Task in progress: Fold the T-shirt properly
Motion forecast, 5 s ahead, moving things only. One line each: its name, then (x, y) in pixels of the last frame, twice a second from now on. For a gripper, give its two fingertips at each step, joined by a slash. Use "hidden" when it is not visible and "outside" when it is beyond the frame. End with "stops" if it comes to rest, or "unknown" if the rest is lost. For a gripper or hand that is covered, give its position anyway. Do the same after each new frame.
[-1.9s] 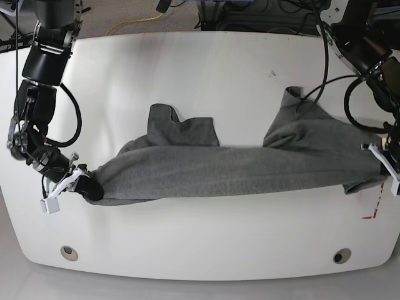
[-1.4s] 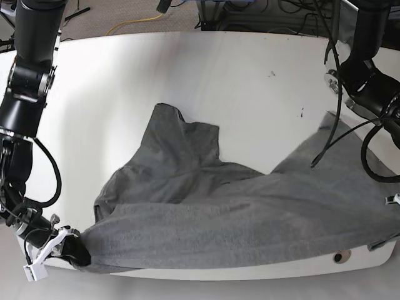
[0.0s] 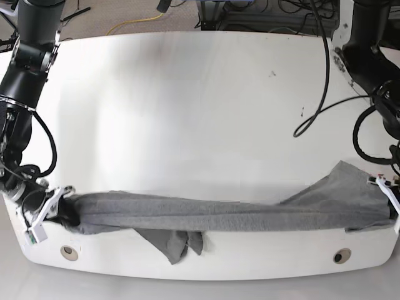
grey T-shirt: (235, 213) (216, 167) (219, 159) (221, 154) stops
robot's left gripper: (393, 219)/(392, 219) (357, 130)/(357, 130) (362, 106)/(361, 106) (365, 108)/(362, 107) (371, 128)/(360, 125) (367, 123)/(348, 119) (348, 138)/(328, 123) (345, 144)/(327, 124) (332, 136)/(317, 114) (334, 134)/(322, 120) (334, 139)/(321, 126)
robot's right gripper: (75, 221)/(73, 221) (88, 143)/(87, 144) (94, 114)/(93, 114) (98, 111)/(97, 111) (98, 111)/(97, 111) (100, 112)/(99, 112) (105, 112)/(103, 112) (105, 112)/(103, 112) (102, 113)/(100, 113) (104, 113)/(102, 113) (105, 113)/(103, 113)

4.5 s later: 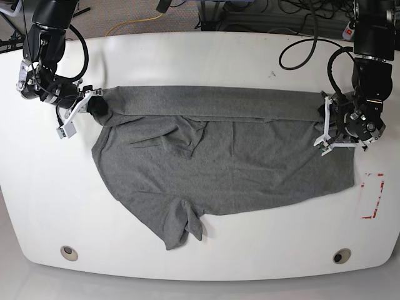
robot's left gripper: (334, 134)/(322, 120) (334, 139)/(321, 126) (334, 140)/(320, 125) (321, 138)/(319, 137) (359, 144)/(357, 143) (366, 161)/(364, 160) (371, 169)/(369, 169) (369, 166)/(368, 166) (377, 173)/(367, 170) (390, 169)/(373, 161) (360, 129)/(342, 119)
robot's right gripper: (104, 113)/(102, 113) (105, 113)/(103, 113) (105, 113)/(103, 113) (108, 112)/(107, 112) (109, 113)/(107, 113) (108, 116)/(107, 116) (108, 116)/(106, 116) (103, 117)/(101, 117) (99, 120)/(98, 120) (103, 125)/(85, 127) (124, 146)/(103, 150)

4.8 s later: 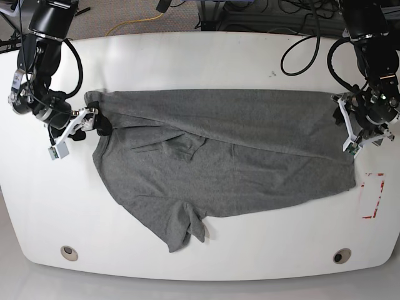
robot's left gripper: (356, 141)/(338, 130) (366, 123)/(348, 114) (360, 111)/(343, 104) (364, 110)/(347, 102) (367, 111)/(349, 102) (372, 113)/(355, 104) (375, 121)/(357, 113) (397, 129)/(379, 126) (382, 124)/(361, 120) (368, 108)/(349, 105) (353, 113)/(350, 113)
robot's right gripper: (107, 136)/(85, 138) (135, 149)/(118, 150) (144, 143)/(127, 144) (137, 148)/(137, 148) (129, 170)/(128, 170) (135, 173)/(116, 176) (104, 139)/(80, 142) (101, 112)/(77, 113) (112, 109)/(91, 108) (105, 106)/(98, 106) (103, 106)/(101, 106)

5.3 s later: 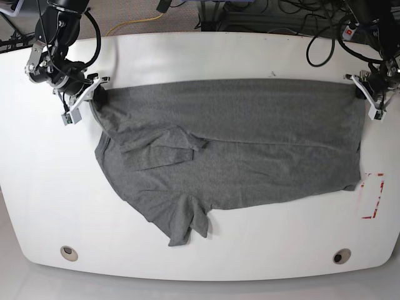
grey T-shirt: (224, 148) (226, 124) (230, 113) stops
robot's left gripper: (360, 101)/(359, 101) (373, 79)/(372, 79) (378, 72)/(375, 71) (391, 98)/(374, 92) (399, 146)/(381, 142) (388, 165)/(371, 163) (382, 168)/(366, 167) (377, 165)/(361, 165) (388, 169)/(374, 174) (376, 165)/(363, 171) (367, 167)/(358, 169)
robot's right gripper: (102, 101)/(101, 101) (107, 68)/(105, 68) (113, 58)/(107, 59) (102, 84)/(77, 87) (101, 132)/(79, 133) (125, 175)/(103, 175) (142, 180)/(120, 180) (167, 179)/(145, 181) (166, 177)/(157, 178) (162, 175)/(161, 176) (164, 172)/(163, 172)

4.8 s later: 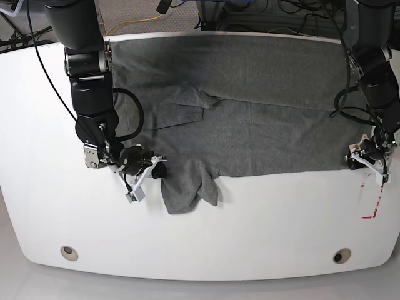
grey T-shirt: (231, 111) (231, 111) (232, 122) (231, 113) (235, 96) (240, 88) (241, 88) (244, 89) (221, 106) (219, 107) (217, 108)
robot's left gripper: (369, 167)/(355, 171) (365, 171)/(364, 171) (369, 180)/(368, 180) (365, 162)/(365, 162) (383, 131)/(382, 131) (383, 103)/(377, 101) (399, 117)/(379, 112) (383, 98)/(365, 93) (361, 112)/(343, 107) (373, 118)/(354, 116) (364, 111)/(345, 112)
robot's right gripper: (162, 173)/(162, 173) (161, 175)/(161, 175) (146, 194)/(146, 194) (131, 166)/(130, 166) (126, 119)/(126, 120) (138, 93)/(128, 97) (145, 97)/(125, 104) (168, 110)/(159, 111) (128, 126)/(120, 127) (117, 129)/(109, 130) (120, 128)/(111, 130)

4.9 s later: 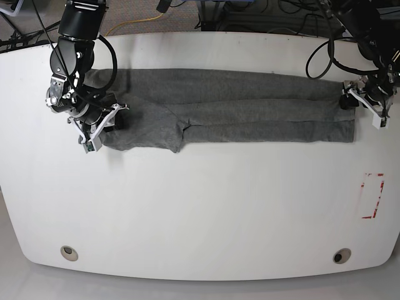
grey T-shirt: (217, 108) (217, 108) (208, 108) (199, 107) (187, 107) (183, 107) (182, 107) (182, 107) (182, 107) (182, 109) (182, 111)
robot's left gripper: (365, 108)/(346, 109) (356, 113)/(340, 113) (351, 109)/(349, 109) (293, 117)/(291, 116) (241, 117)/(239, 115) (227, 119)/(221, 113) (225, 131)/(215, 117) (279, 116)/(268, 107) (282, 109)/(279, 107) (282, 108)/(280, 106) (266, 106)/(263, 104)
robot's right gripper: (120, 129)/(112, 130) (120, 128)/(112, 129) (120, 128)/(112, 129) (125, 128)/(116, 129) (125, 129)/(117, 130) (125, 129)/(117, 130) (127, 136)/(118, 137) (93, 141)/(74, 135) (94, 117)/(78, 107) (123, 117)/(115, 113) (116, 125)/(114, 125)

